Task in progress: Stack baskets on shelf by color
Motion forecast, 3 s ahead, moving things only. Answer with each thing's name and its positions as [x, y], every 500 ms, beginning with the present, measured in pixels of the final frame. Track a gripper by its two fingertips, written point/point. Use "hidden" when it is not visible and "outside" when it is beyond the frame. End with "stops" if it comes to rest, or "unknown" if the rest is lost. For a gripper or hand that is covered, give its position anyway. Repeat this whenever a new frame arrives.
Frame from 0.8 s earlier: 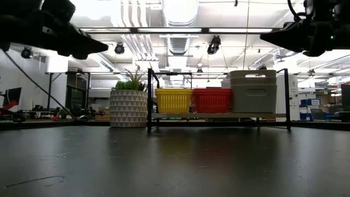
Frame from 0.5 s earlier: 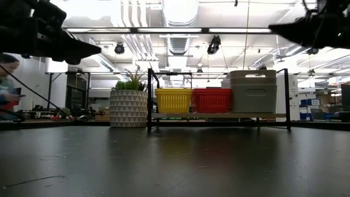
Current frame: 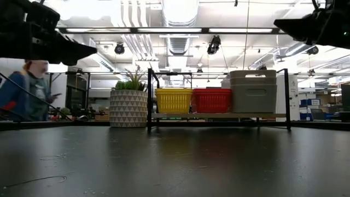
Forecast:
left gripper: [97, 51]/[96, 49] [95, 45]/[95, 43] [95, 45]/[94, 42] [96, 48]/[95, 46] [97, 54]/[96, 51] [98, 63]/[97, 61] [98, 73]/[98, 71]

